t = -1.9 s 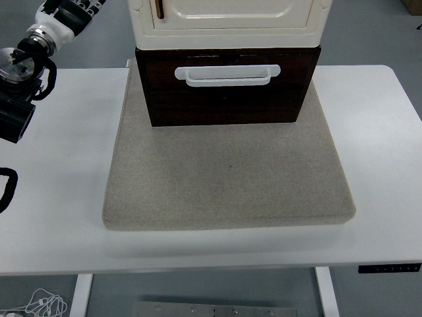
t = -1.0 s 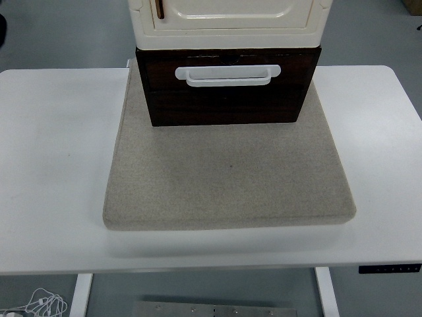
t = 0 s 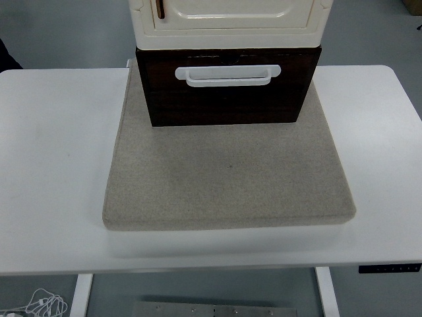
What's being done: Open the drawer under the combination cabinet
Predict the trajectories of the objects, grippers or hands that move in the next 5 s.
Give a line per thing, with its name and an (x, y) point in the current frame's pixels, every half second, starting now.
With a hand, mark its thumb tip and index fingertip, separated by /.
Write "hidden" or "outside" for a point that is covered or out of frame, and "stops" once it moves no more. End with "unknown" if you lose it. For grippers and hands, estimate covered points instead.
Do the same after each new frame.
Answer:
black and white robot hand: outside outside outside (170, 99)/(183, 62) (190, 113)/(194, 75) (210, 110)/(209, 71) (214, 105)/(208, 67) (215, 107)/(209, 70) (212, 109)/(206, 72) stops

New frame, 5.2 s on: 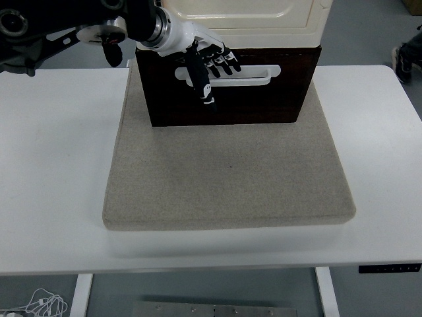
dark wooden drawer with white handle: (228, 73) (228, 73) (229, 75) (230, 78) (231, 80) stops
black and white robot hand: (214, 110)/(208, 75) (216, 115)/(211, 80) (216, 119)/(212, 83) (215, 122)/(215, 87) (215, 126)/(217, 90) (215, 128)/(219, 92) (214, 131)/(219, 95) (217, 127)/(223, 90) stops

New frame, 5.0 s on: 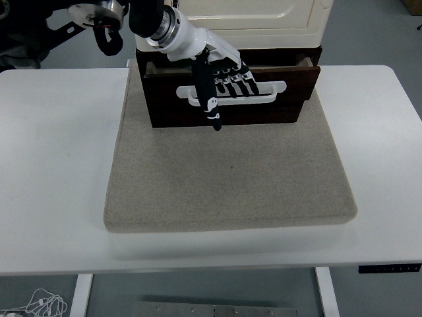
black and white robot hand: (218, 129)/(223, 92) (223, 105)/(225, 69) (219, 96)/(218, 60) (217, 103)/(215, 67) (217, 107)/(217, 72) (219, 106)/(219, 72) (225, 97)/(225, 61) outside outside outside (23, 1)/(33, 0)

